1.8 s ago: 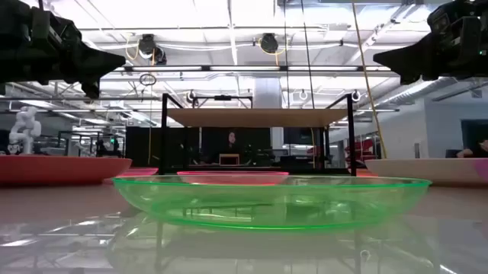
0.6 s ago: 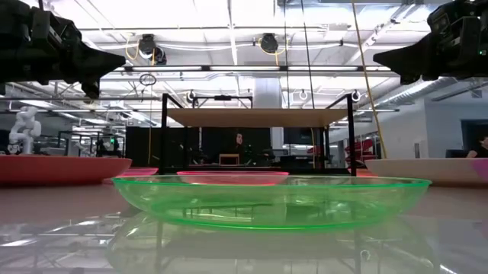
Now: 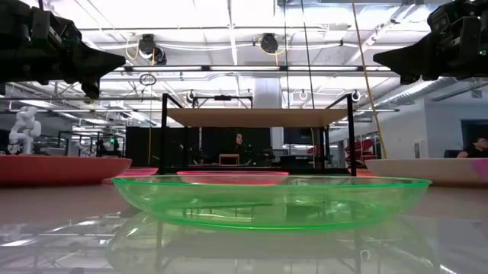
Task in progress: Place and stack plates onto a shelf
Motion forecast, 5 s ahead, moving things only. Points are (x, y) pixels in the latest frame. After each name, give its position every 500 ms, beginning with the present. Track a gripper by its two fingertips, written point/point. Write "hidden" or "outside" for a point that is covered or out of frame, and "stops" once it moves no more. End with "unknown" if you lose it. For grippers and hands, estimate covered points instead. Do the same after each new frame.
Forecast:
robot's right gripper: (376, 66)/(375, 67) (376, 67)/(375, 67) (376, 67)/(375, 67) (376, 66)/(375, 67) (376, 66)/(375, 67) (376, 66)/(375, 67) (376, 66)/(375, 67) (376, 67)/(375, 67) (376, 67)/(375, 67) (375, 45)/(375, 45) outside

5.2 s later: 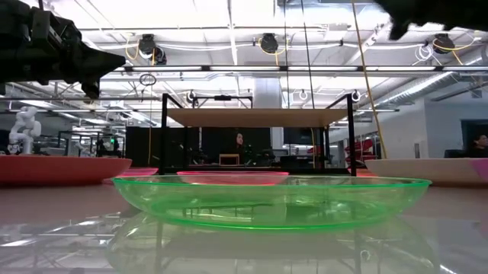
translucent pink plate: (233, 179) (233, 179) (233, 179) (233, 179) (233, 179) (232, 179) (238, 151) (231, 114) (224, 88) (217, 100) (214, 104)
robot's right gripper: outside (301, 58)/(300, 58) (270, 117)/(265, 117) (276, 157)/(267, 150) (285, 175)/(278, 166) (284, 177)/(281, 172) (252, 128)/(252, 128) (217, 46)/(217, 46) (223, 63)/(223, 63) (214, 89)/(214, 89) (209, 81)/(210, 79)

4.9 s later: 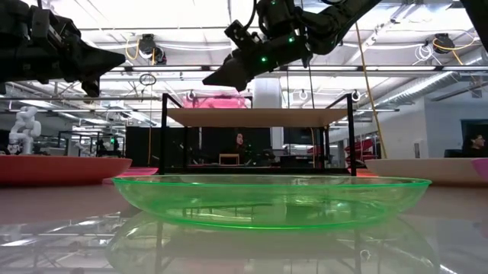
robot's left gripper: (125, 60)/(125, 59) (125, 60)/(125, 59) (125, 56)/(125, 56) (122, 36)/(122, 35) (117, 21)/(117, 20) (130, 94)/(130, 94) (144, 103)/(144, 102) (140, 133)/(140, 133) (130, 158)/(132, 159) (122, 169)/(124, 172) (120, 175)/(121, 177)
robot's right gripper: (209, 81)/(210, 80) (216, 38)/(218, 38) (260, 26)/(260, 29) (277, 23)/(278, 26) (277, 22)/(278, 26) (277, 22)/(278, 26) (277, 22)/(278, 25) (277, 23)/(278, 26) (277, 28)/(278, 31) stops

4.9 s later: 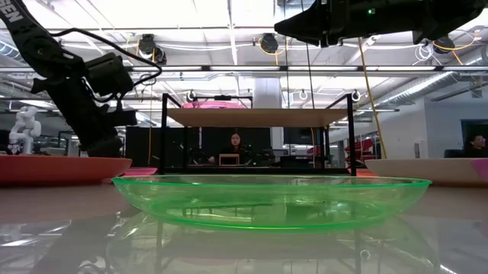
translucent pink plate: (122, 174) (120, 169) (152, 130) (184, 92) (208, 83) (212, 102) stops
robot's left gripper: (119, 175)/(121, 177) (131, 165)/(131, 165) (139, 105)/(139, 105) (181, 47)/(181, 47) (220, 78)/(220, 78) (216, 75)/(220, 80) (192, 36)/(196, 34) (177, 39)/(180, 31) (177, 31)/(180, 22) (177, 36)/(180, 28) (177, 36)/(180, 28)
robot's right gripper: (277, 28)/(278, 31) (277, 28)/(278, 31) (277, 28)/(278, 32) (277, 25)/(278, 29) (281, 23)/(284, 26) (286, 20)/(289, 23) (331, 50)/(334, 51) (375, 107)/(376, 105) (399, 151)/(401, 147) (396, 160)/(398, 157) (397, 162)/(398, 159)

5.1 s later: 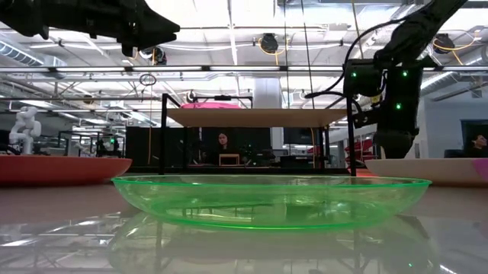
translucent orange plate: (380, 174) (385, 170) (390, 165) (358, 124) (326, 84) (293, 54) (257, 71) (221, 88) (212, 102) stops
robot's left gripper: (177, 36)/(180, 28) (177, 36)/(180, 28) (177, 36)/(180, 28) (177, 37)/(180, 29) (177, 37)/(180, 29) (177, 37)/(180, 29) (149, 16)/(151, 8) (147, 24)/(149, 16) (147, 23)/(149, 16) (161, 38)/(160, 32) (197, 55)/(192, 59)
robot's right gripper: (397, 167)/(399, 163) (404, 175)/(405, 173) (393, 155)/(393, 155) (368, 107)/(368, 107) (332, 45)/(332, 45) (278, 25)/(278, 25) (224, 47)/(224, 47) (207, 76)/(207, 76) (207, 78)/(210, 78) (231, 2)/(234, 6) outside

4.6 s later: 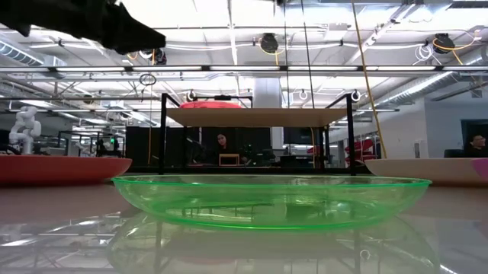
translucent green plate: (271, 201) (271, 201) (271, 201) (271, 201) (271, 201) (271, 201) (271, 202) (262, 199) (220, 167) (228, 105) (237, 43)
robot's left gripper: (167, 44)/(166, 39) (203, 64)/(195, 71) (191, 101)/(166, 124) (224, 70)/(216, 63) (212, 89)/(212, 60) (188, 141)/(193, 120) (200, 174)/(205, 152) (200, 191)/(202, 173) (207, 173)/(207, 172) (228, 66)/(228, 65) (215, 51)/(215, 51)

